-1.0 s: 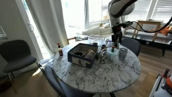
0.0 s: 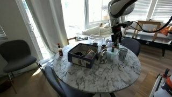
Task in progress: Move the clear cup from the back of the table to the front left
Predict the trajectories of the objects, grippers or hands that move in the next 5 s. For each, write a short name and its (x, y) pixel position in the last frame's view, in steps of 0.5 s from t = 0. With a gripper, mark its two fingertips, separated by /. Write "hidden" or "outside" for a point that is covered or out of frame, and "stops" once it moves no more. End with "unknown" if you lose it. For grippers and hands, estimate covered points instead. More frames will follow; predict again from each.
gripper: (120, 43)/(116, 46) (109, 34)/(107, 37) (100, 30)/(100, 34) (98, 34)/(100, 38) (99, 36)/(100, 40) (99, 36)/(100, 40) (97, 38)/(99, 42) (96, 40)/(99, 43) (95, 40)/(99, 43) (96, 43)/(97, 44) (96, 43)/(96, 44)

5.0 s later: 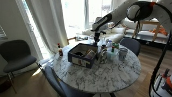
clear plastic cup with dark contents: (95, 45) (94, 43) (95, 39) (98, 36) (99, 39) (100, 44) (102, 50) (103, 55) (101, 59) (102, 61) (104, 61)
gripper: (96, 43)/(96, 44) (96, 42)/(96, 42) (97, 38)/(97, 38) (100, 34)/(100, 35) (102, 37)/(102, 37) (103, 42)/(103, 43) (107, 47)/(107, 47) (107, 51)/(107, 51) (104, 55)/(104, 55) (105, 58)/(106, 58) (107, 58)/(108, 58)

